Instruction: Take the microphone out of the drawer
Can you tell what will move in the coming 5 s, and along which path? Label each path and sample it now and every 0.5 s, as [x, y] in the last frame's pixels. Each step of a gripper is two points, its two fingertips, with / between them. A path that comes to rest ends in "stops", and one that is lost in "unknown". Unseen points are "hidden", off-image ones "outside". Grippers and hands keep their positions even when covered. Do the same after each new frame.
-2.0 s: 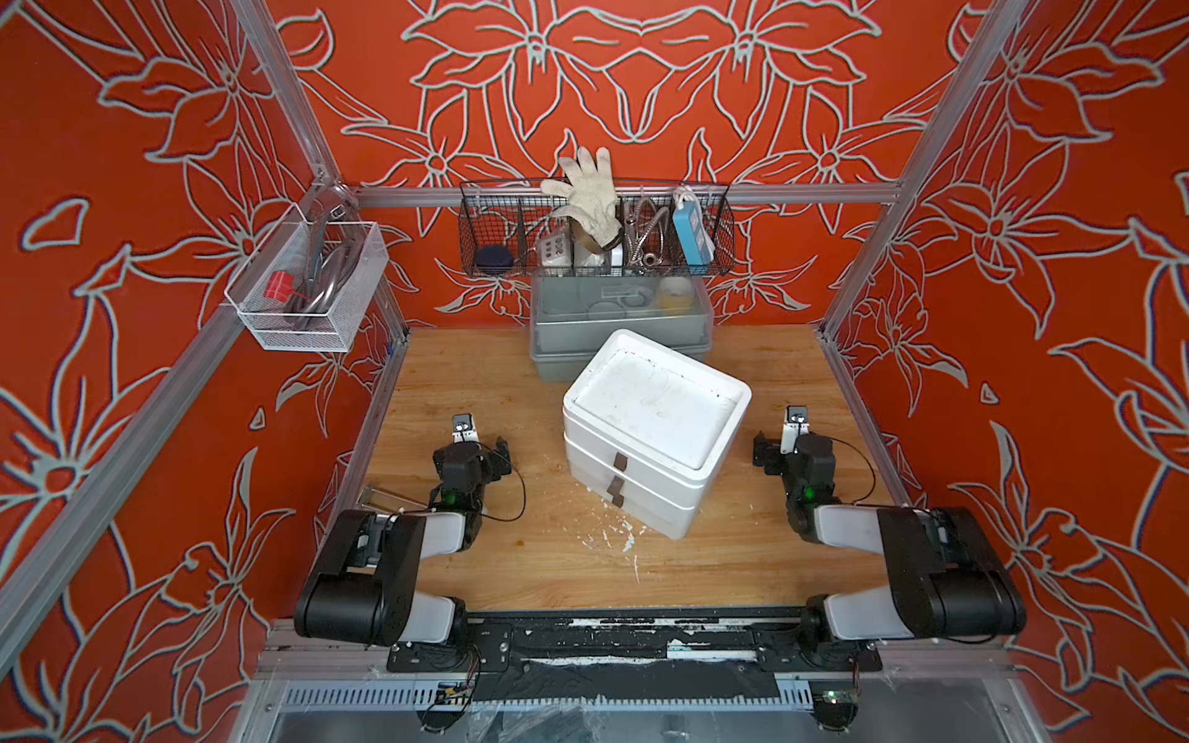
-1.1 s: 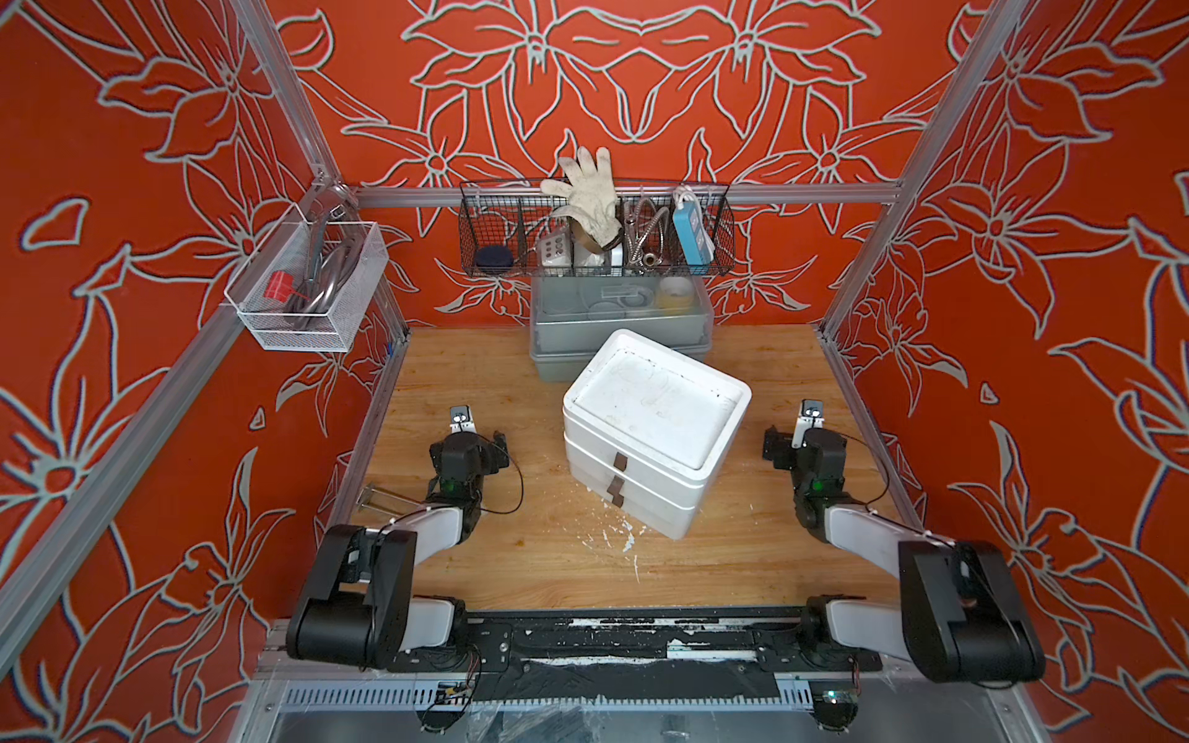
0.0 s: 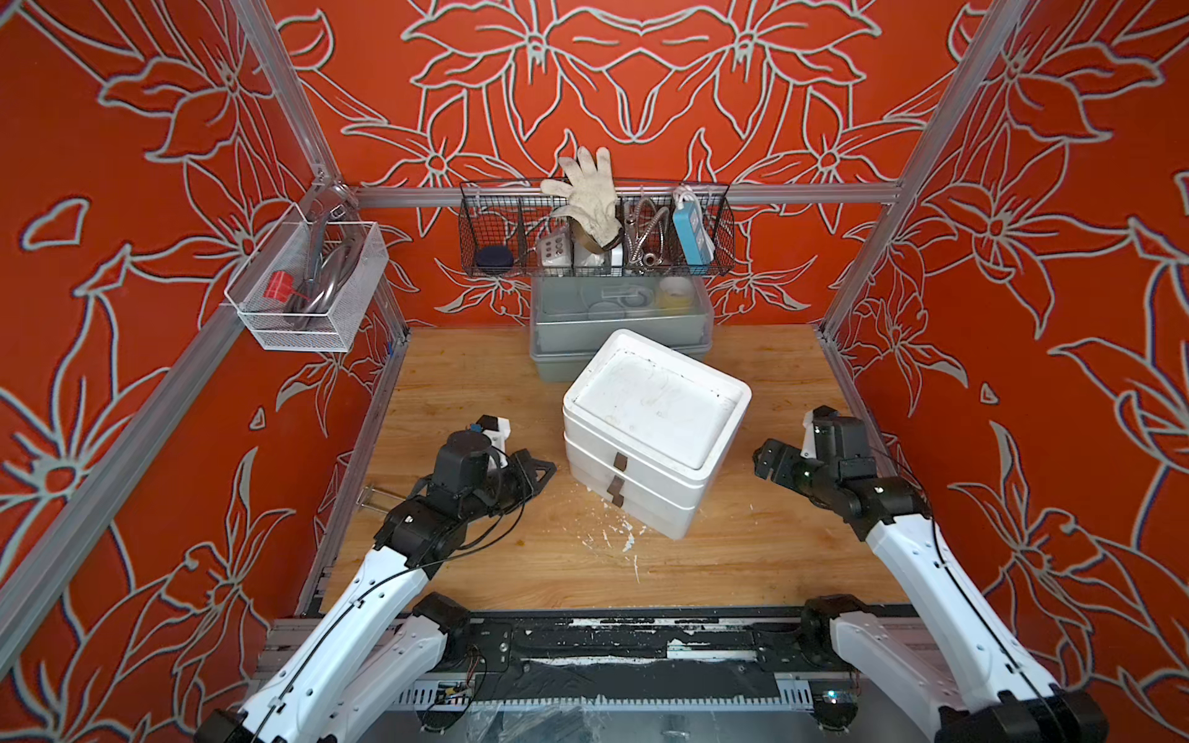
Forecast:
white drawer with brown tab: [652, 424] [652, 424] [658, 420] [671, 411] [671, 411] [671, 411] [671, 411] [671, 410] [672, 409] [669, 412] [645, 435]
left gripper: [554, 464]/[554, 470] [578, 438]/[578, 444] [578, 422]/[578, 429] [593, 398]/[593, 407] [597, 406]/[596, 415] [599, 422]/[595, 449] [614, 432]/[608, 459] [630, 435]/[625, 453] [631, 435]/[629, 442] [621, 439]/[619, 445] [592, 460]/[590, 465]

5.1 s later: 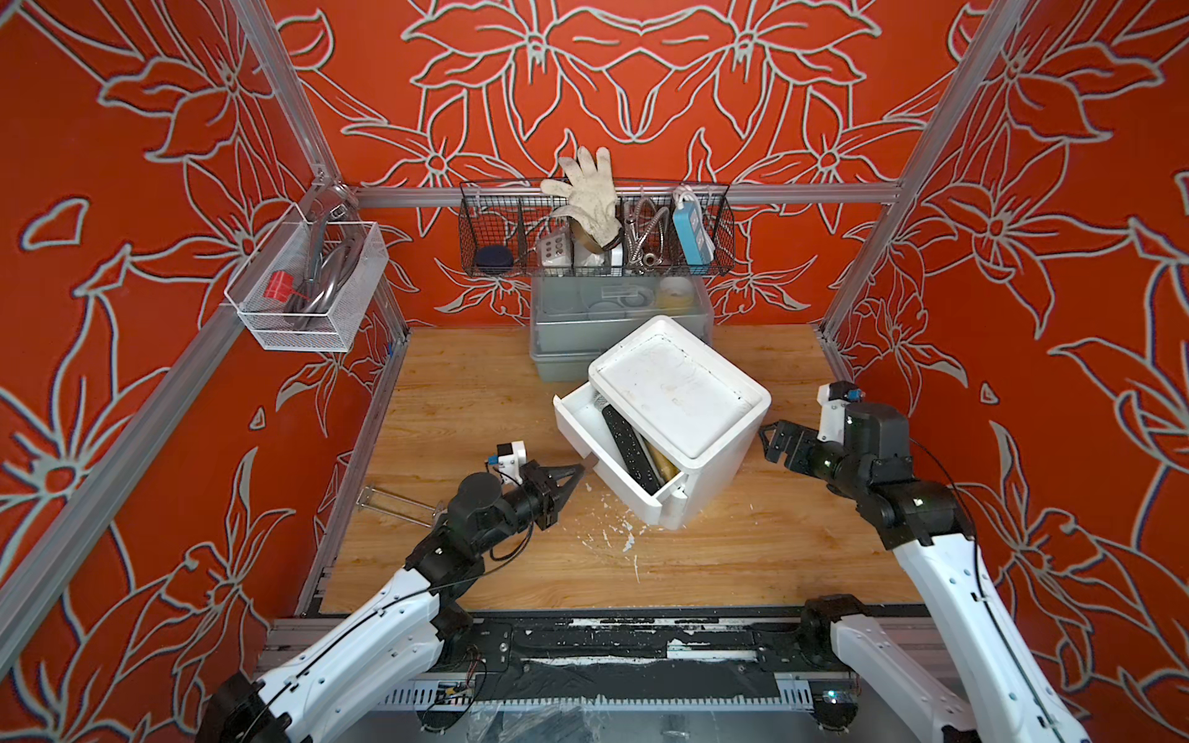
white drawer with brown tab: [639, 440] [629, 449] [619, 457] stops
black microphone with silver head: [628, 444] [616, 450] stops
gold microphone: [646, 433] [635, 438] [624, 444] stops
left gripper: [585, 464]/[583, 470] [570, 472]/[569, 477] [556, 479]/[556, 485] [556, 459]/[548, 496] [543, 425]/[532, 469] [535, 403]/[525, 447] stops
right gripper: [762, 442]/[762, 429] [759, 439]/[759, 426] [756, 437]/[756, 424] [751, 426]/[751, 411] [720, 412]/[715, 397] [666, 420]/[667, 406] [598, 450]/[615, 435] [589, 462]/[615, 451] [588, 466]/[613, 455] [593, 464]/[616, 455] [597, 460]/[619, 451]

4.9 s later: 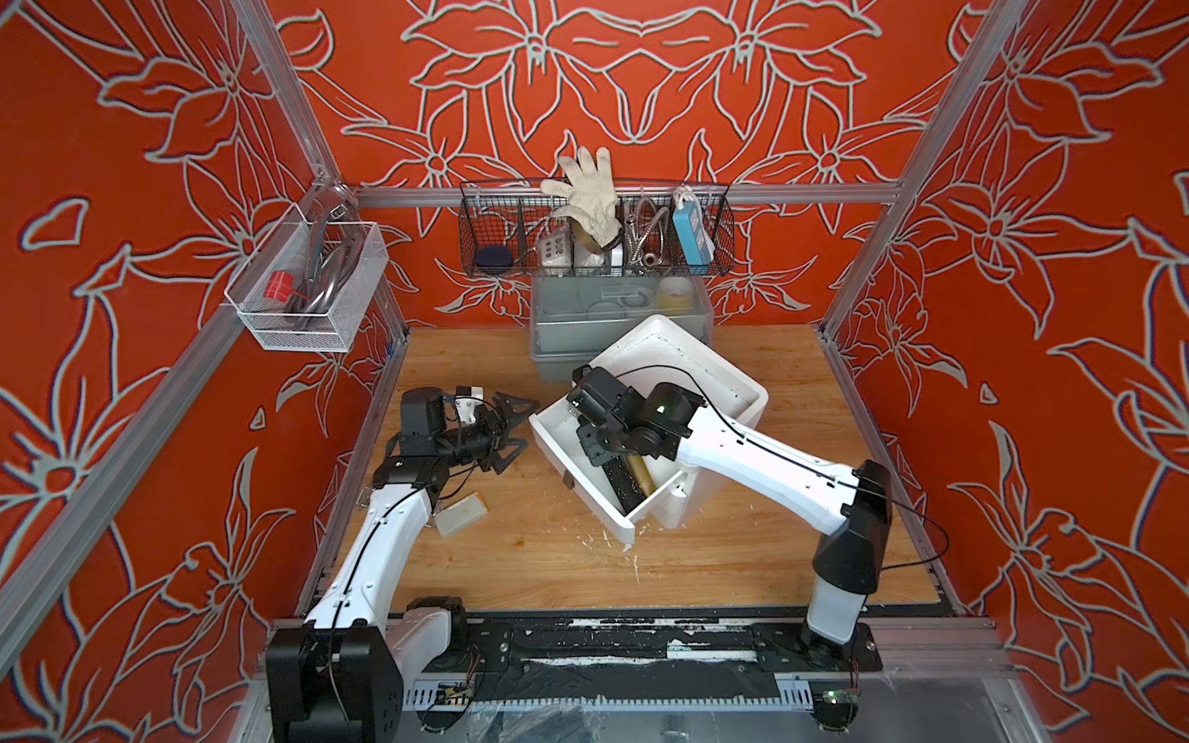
black microphone with silver head: [609, 457] [607, 438] [626, 386] [728, 342] [813, 407] [799, 442] [782, 455] stops
right gripper: [596, 463]/[619, 453] [600, 450]/[622, 440] [617, 396]/[639, 386] [719, 358]/[743, 353] [801, 402]/[824, 402] [789, 433]/[810, 436] [773, 443]/[794, 448] [767, 445]/[790, 452] [767, 427]/[784, 426] [769, 403]/[776, 391] [771, 379]/[769, 357]

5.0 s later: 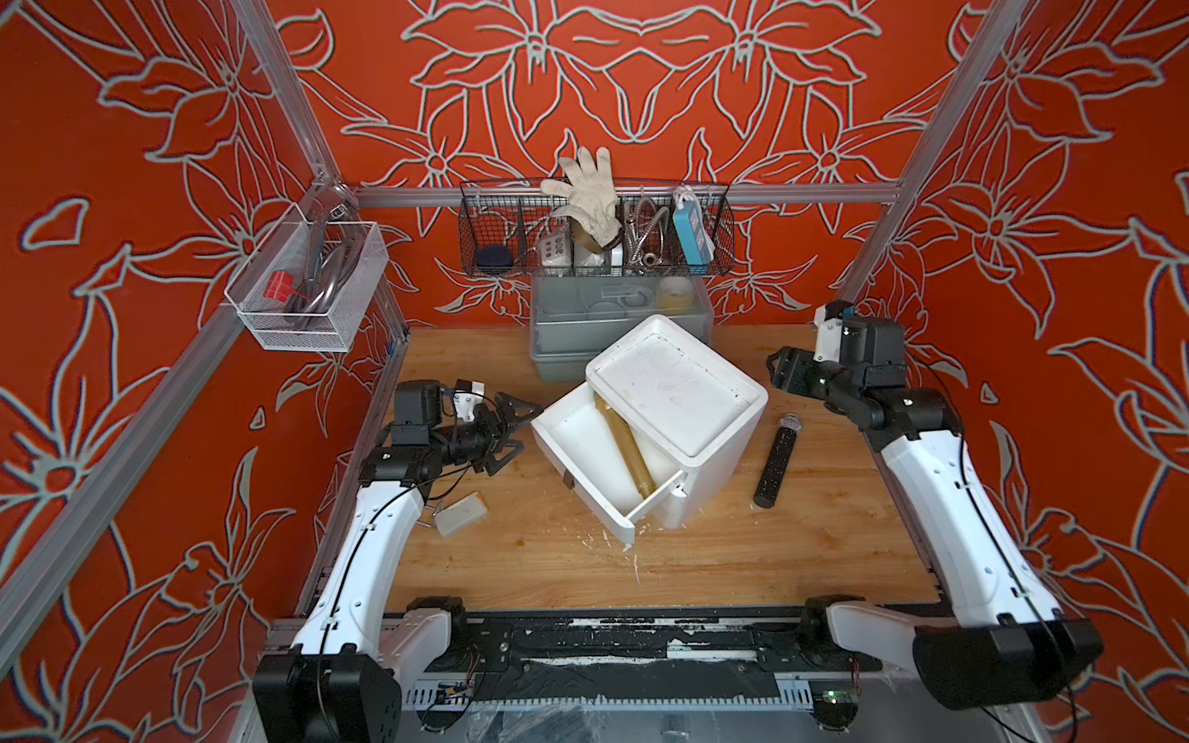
white drawer cabinet: [674, 420] [674, 420] [674, 420] [674, 420] [677, 419] [686, 415] [694, 409] stops
white drawer with brown tab: [615, 459] [615, 459] [615, 459] [615, 459] [618, 457] [629, 452] [640, 446] stops
gold microphone: [626, 444] [626, 444] [626, 444] [626, 444] [629, 443] [637, 442] [644, 443] [644, 444] [642, 439] [663, 412] [700, 370]
right gripper: [771, 379]/[769, 357] [663, 409]/[652, 385] [602, 457]/[621, 437] [608, 466]/[634, 449] [612, 469]/[640, 453] [622, 467]/[649, 453] [634, 462]/[659, 450] [637, 461]/[660, 450] [638, 458]/[659, 447] [661, 434]/[682, 424] [697, 395]/[720, 388]

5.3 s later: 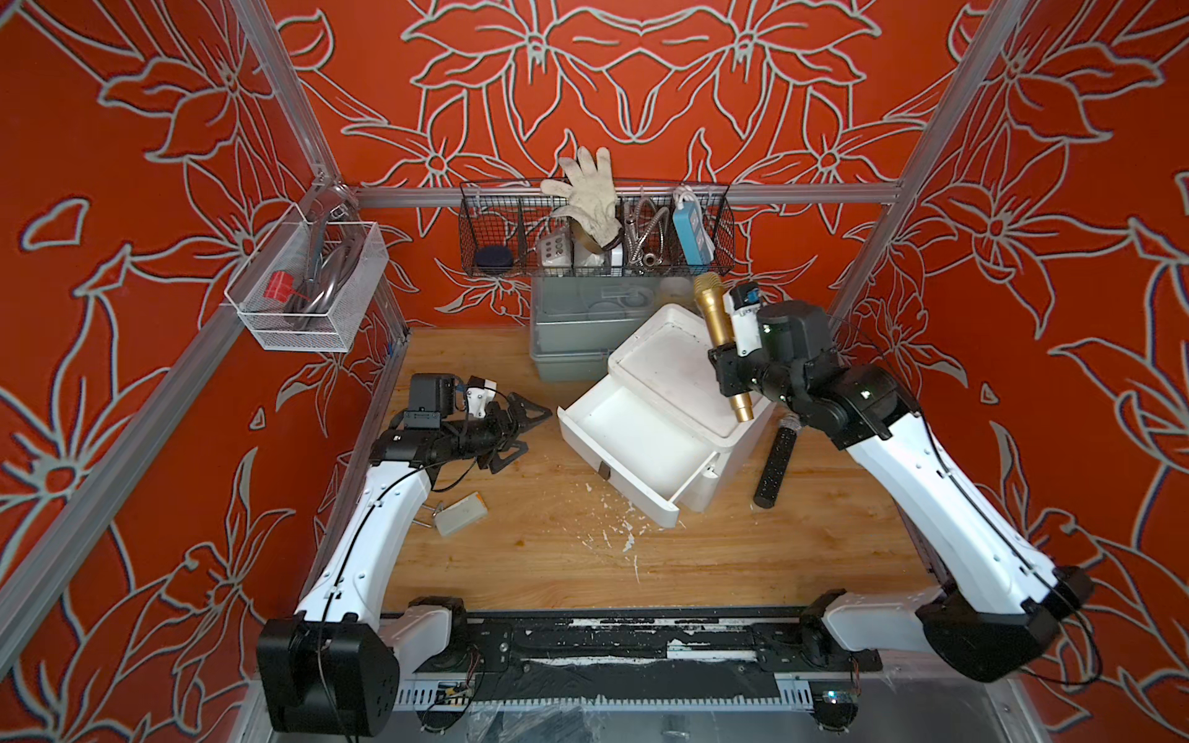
gold microphone: [723, 345] [849, 377] [832, 448] [819, 466] stops
left gripper: [552, 412]/[528, 448] [557, 414]/[533, 448] [559, 416]/[535, 448] [559, 416]/[535, 448] [559, 418]/[535, 451] [558, 428]/[538, 456] [564, 471]/[560, 476] [592, 477]/[588, 482] [603, 467]/[600, 472] [611, 459]/[607, 464] [617, 454]/[613, 460]
right gripper: [719, 371]/[743, 366] [830, 394]/[855, 398] [819, 450]/[840, 457] [806, 468]/[827, 477] [803, 461]/[830, 475] [800, 444]/[830, 456] [796, 385]/[822, 369] [781, 350]/[806, 339] [769, 358]/[785, 351] stops

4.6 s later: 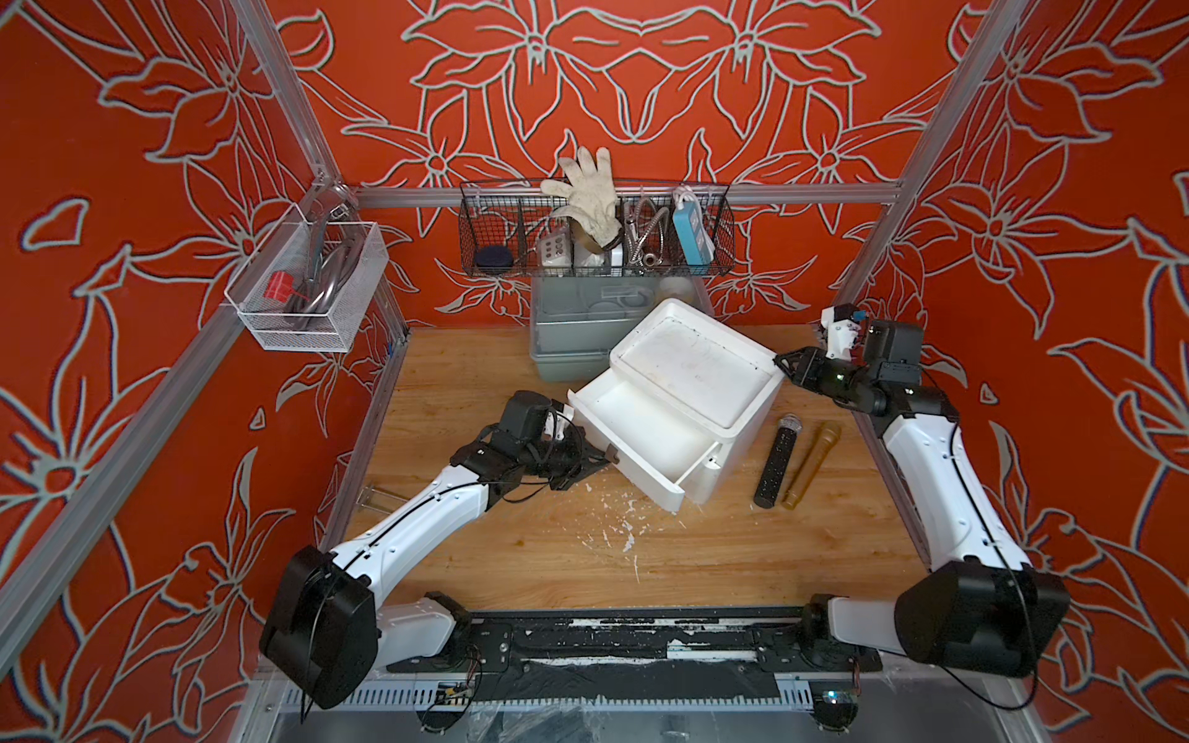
white drawer with brown tab: [652, 433] [656, 427] [660, 421] [664, 418] [674, 408] [693, 383] stops
left gripper: [613, 457]/[609, 463] [618, 453]/[614, 459] [623, 450]/[619, 456] [633, 449]/[630, 454] [650, 441]/[646, 447] [680, 420]/[676, 427] [667, 438]/[663, 446] [650, 447]/[642, 460] [654, 433]/[645, 452] stops

